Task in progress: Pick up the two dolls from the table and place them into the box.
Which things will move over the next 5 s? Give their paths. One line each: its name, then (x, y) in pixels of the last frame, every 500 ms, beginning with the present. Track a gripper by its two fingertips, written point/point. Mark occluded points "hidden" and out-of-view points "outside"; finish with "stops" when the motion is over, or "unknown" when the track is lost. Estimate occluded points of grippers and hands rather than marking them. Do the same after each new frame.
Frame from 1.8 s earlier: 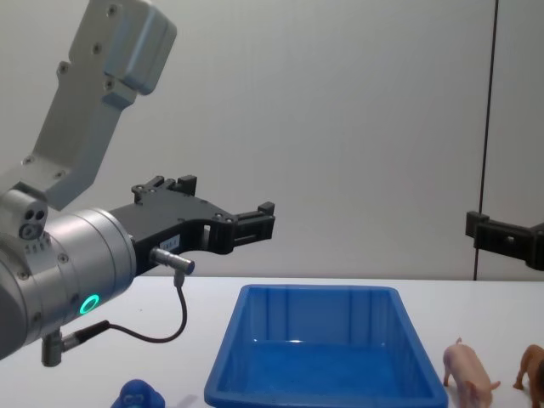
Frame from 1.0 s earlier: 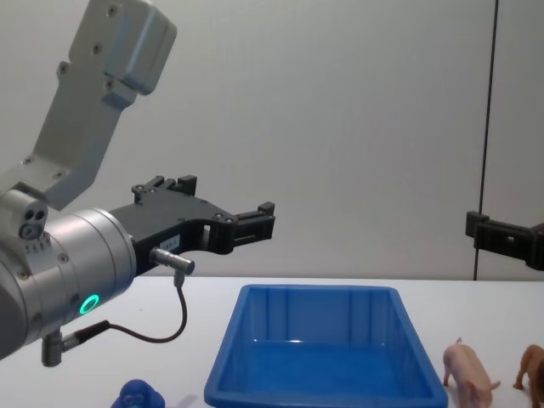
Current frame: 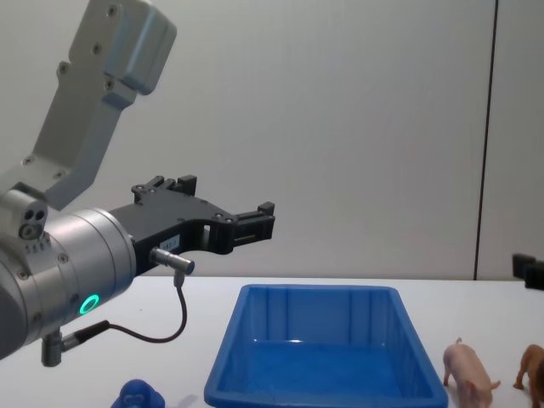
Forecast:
brown toy lion: (537, 375) (537, 375) (537, 375) (537, 375) (537, 373) (534, 345) (509, 273) (443, 201) (351, 232) (324, 341) (313, 385)
robot's right gripper: (514, 268)/outside (531, 315)/outside (527, 357)/outside (521, 381)/outside (533, 390)/outside (534, 366)/outside (504, 281)/(532, 270) (429, 214)/(455, 203) (338, 249)/(364, 235) (302, 295)/(350, 264) (323, 292)/(381, 258)

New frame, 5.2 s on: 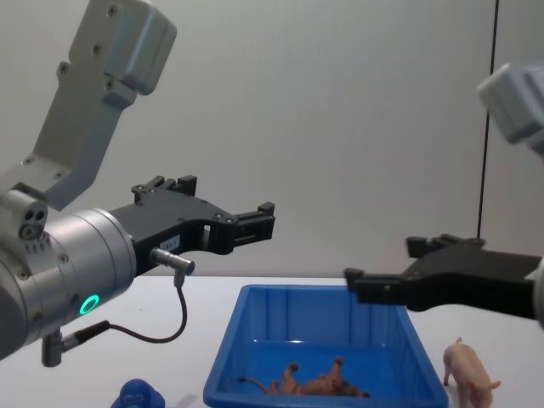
pink toy pig: (469, 375) (469, 375) (469, 375) (469, 375) (469, 375) (467, 371) (458, 353) (449, 293) (435, 232) (407, 278) (379, 324)
robot's right gripper: (349, 284)/(407, 252) (410, 269)/(470, 242) (450, 298)/(510, 271) (468, 361)/(527, 333) (458, 404)/(517, 375) (452, 399)/(495, 381) (460, 385)/(479, 379) (461, 327)/(481, 321) (440, 231)/(459, 226) (394, 245)/(412, 239) (362, 280)/(401, 264)

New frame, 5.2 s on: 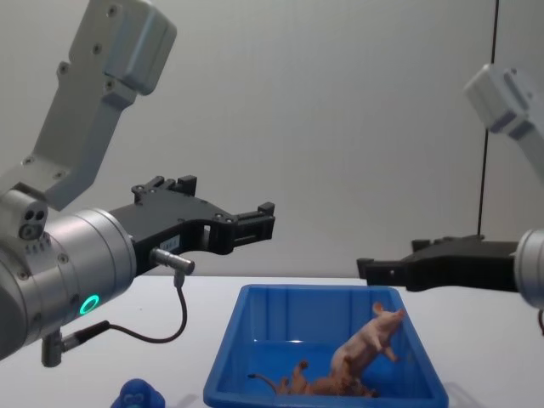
robot's left gripper: (189, 183)/(262, 208) (189, 183)/(262, 208) (186, 185)/(259, 211) (151, 197)/(225, 225) (85, 196)/(159, 218) (91, 223)/(157, 242) (101, 273)/(161, 295) (90, 334)/(149, 360) (76, 361)/(135, 390) (79, 368)/(136, 400) (92, 369)/(145, 403)
robot's right gripper: (365, 272)/(413, 253) (409, 254)/(466, 231) (433, 251)/(489, 227) (440, 250)/(496, 225) stops

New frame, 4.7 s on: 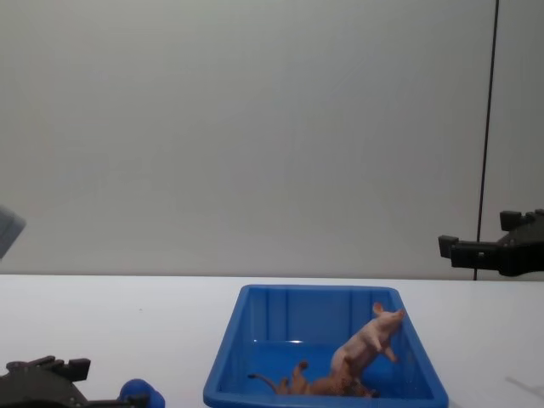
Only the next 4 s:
blue toy gorilla: (138, 400) (138, 400) (138, 400) (128, 397) (124, 393) (145, 349) (204, 283) (241, 310) (277, 337)
robot's left gripper: (84, 367)/(139, 399) (98, 375)/outside (109, 385)/outside (110, 387)/(133, 404) (104, 391)/(120, 403) (127, 338)/(139, 347) (203, 255)/(211, 262) (261, 222)/(286, 244) (271, 185)/(320, 228)

